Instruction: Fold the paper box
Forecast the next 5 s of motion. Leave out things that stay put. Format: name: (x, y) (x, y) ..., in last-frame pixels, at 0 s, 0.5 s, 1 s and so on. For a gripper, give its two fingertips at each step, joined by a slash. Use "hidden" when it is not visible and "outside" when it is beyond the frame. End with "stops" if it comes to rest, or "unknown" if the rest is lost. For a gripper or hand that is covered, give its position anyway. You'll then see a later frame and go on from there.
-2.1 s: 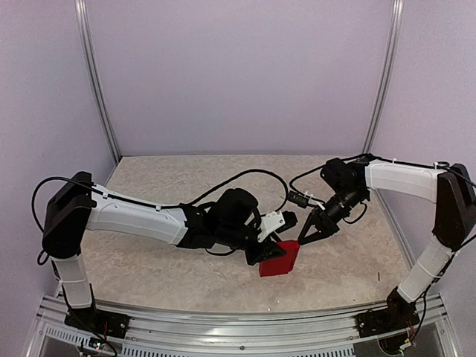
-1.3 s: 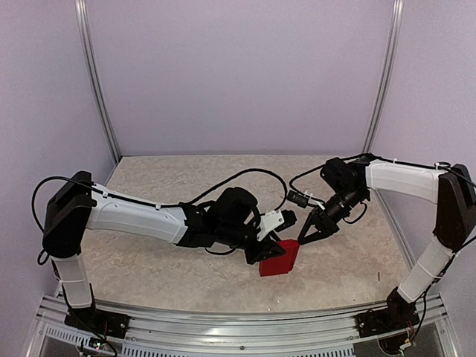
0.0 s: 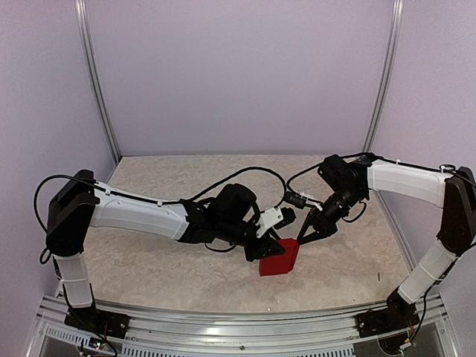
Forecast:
robot's left gripper: (280, 244)/(283, 252) (277, 250)/(279, 258) (277, 251)/(279, 259) (276, 252)/(278, 261) (272, 252)/(274, 264) (273, 250)/(275, 259) (273, 251)/(275, 258) (274, 250)/(276, 258) (276, 249)/(278, 256) (276, 246)/(279, 253) (276, 243)/(279, 250)

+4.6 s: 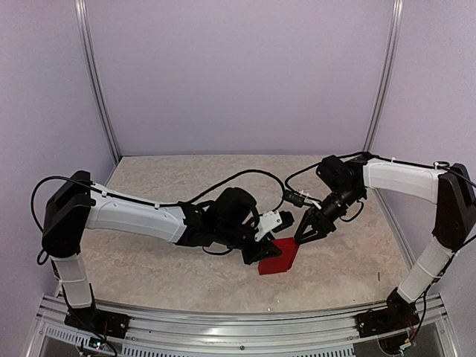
red paper box: (278, 256) (279, 254) (281, 251) (271, 241) (265, 243) (262, 249) (259, 254) (248, 259) (248, 257) (248, 257) (251, 254)
robot's left gripper: (276, 245)/(279, 253) (276, 242)/(279, 248) (278, 239)/(282, 244) (268, 231)/(272, 236) (256, 234)/(259, 239) (248, 235)/(245, 240) (256, 232)/(255, 231) (244, 243)/(252, 240) (203, 219)/(228, 235) (219, 260)/(237, 275) (217, 258)/(233, 271)
robot's right gripper: (297, 244)/(296, 240) (295, 241)/(295, 236) (294, 237)/(295, 232) (302, 223)/(303, 219) (308, 220)/(307, 216) (314, 224)/(311, 215) (309, 230)/(307, 221) (309, 238)/(307, 228) (296, 229)/(296, 220) (267, 220)/(269, 215) (258, 237)/(259, 232)

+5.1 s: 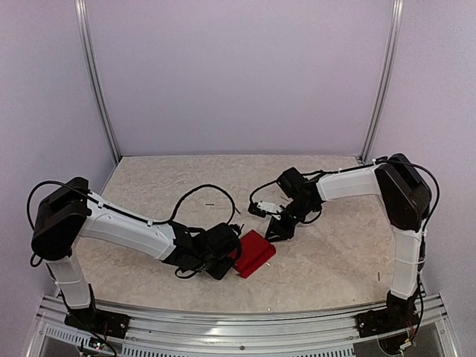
red paper box: (251, 254) (253, 255) (254, 256) (256, 257) (266, 265) (269, 266) (269, 266) (271, 261) (279, 258) (286, 256) (288, 253)
robot's left gripper: (211, 252)/(227, 265) (215, 230)/(231, 243) (215, 252)/(230, 257) (231, 255)/(246, 259) (251, 241)/(258, 245) (258, 229)/(268, 235) (225, 265)/(237, 271) (230, 260)/(244, 265) (247, 256)/(257, 260) (257, 260)/(268, 262) (270, 249)/(277, 251)
robot's right gripper: (265, 241)/(266, 236) (291, 265)/(291, 259) (269, 234)/(270, 223) (261, 243)/(263, 235) (283, 259)/(285, 253) (296, 254)/(298, 244) (271, 255)/(271, 240) (275, 246)/(279, 236) (285, 245)/(291, 236) (291, 246)/(297, 238) (297, 249)/(301, 240)

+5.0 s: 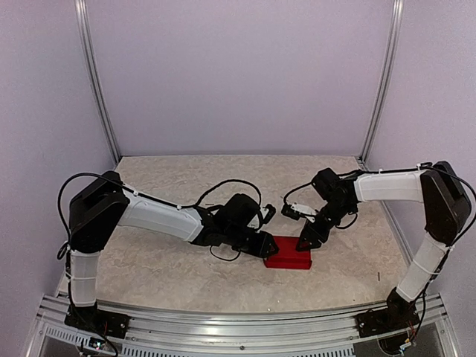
red paper box: (288, 253) (277, 245) (269, 245) (269, 246) (271, 249) stops
robot's left gripper: (269, 249)/(277, 251) (263, 230)/(270, 233) (238, 228)/(249, 234) (236, 246)/(244, 247) (245, 249)/(247, 249) (246, 247)/(248, 247) stops
robot's right gripper: (297, 249)/(302, 240) (300, 261)/(302, 252) (294, 241)/(296, 232) (282, 236)/(286, 229) (286, 248)/(290, 243) (286, 250)/(289, 245) (284, 245)/(287, 239) (282, 247)/(285, 241) (280, 247)/(285, 241) (274, 234)/(281, 225) (267, 242)/(277, 226)

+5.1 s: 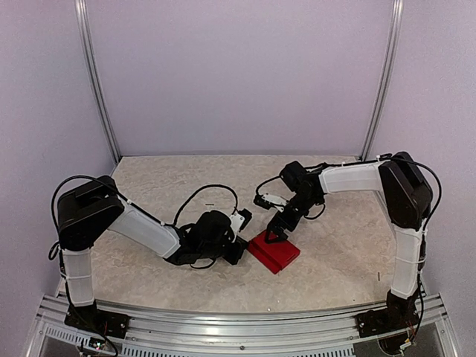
red paper box: (274, 250) (271, 248) (272, 248) (273, 249) (273, 249) (275, 254) (276, 252) (277, 249) (277, 246) (279, 243) (281, 241)
robot's left gripper: (247, 245)/(247, 245) (245, 249)/(245, 250) (246, 248)/(246, 248) (246, 245)/(247, 245) (246, 248)/(246, 248) (248, 251)/(248, 251) (249, 247)/(249, 248) (250, 243)/(250, 243) (251, 242)/(251, 242) (253, 240)/(253, 240) (255, 238)/(255, 238)
robot's right gripper: (266, 241)/(278, 226) (265, 239)/(277, 224) (264, 240)/(276, 225) (263, 241)/(273, 226) (262, 241)/(272, 226) (262, 241)/(272, 226) (262, 241)/(272, 226) (261, 243)/(270, 228) (261, 243)/(270, 227) (278, 235)/(288, 222) (281, 240)/(289, 229)

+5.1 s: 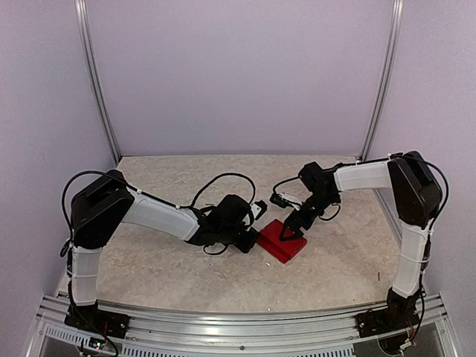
robot's left gripper: (255, 237)/(256, 237) (254, 231)/(254, 231) (252, 229)/(253, 230) (245, 226)/(252, 231) (278, 250)/(282, 256) (276, 254)/(279, 258) (277, 255)/(277, 255) (276, 255)/(276, 255) (275, 253)/(275, 254) (268, 245)/(275, 252) (273, 254)/(277, 258)

